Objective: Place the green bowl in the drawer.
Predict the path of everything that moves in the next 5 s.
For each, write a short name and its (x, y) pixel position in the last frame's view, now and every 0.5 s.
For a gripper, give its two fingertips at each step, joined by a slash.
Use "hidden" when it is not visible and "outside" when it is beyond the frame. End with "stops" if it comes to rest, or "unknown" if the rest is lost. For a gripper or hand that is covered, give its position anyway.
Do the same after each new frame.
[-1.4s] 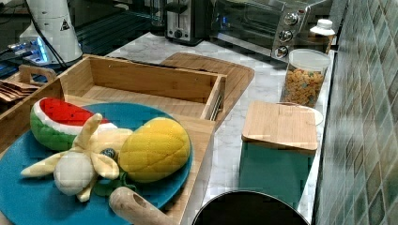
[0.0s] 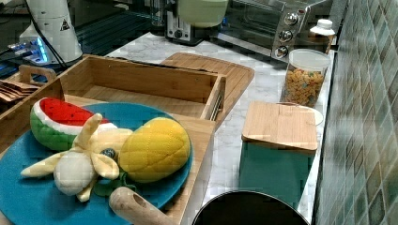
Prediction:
green bowl: (203, 7) (189, 26) (175, 46) (162, 64) (153, 78) (144, 92) (140, 99) (137, 102) stops
black robot gripper: (176, 14)/(182, 11) (162, 35)/(168, 32) (149, 56)/(154, 53) (136, 76)/(142, 72) (128, 88)/(134, 85) (119, 101)/(125, 98) (115, 107)/(121, 105) (112, 110)/(118, 109) (105, 106)/(120, 107) (98, 102)/(125, 104) (91, 98)/(131, 102)

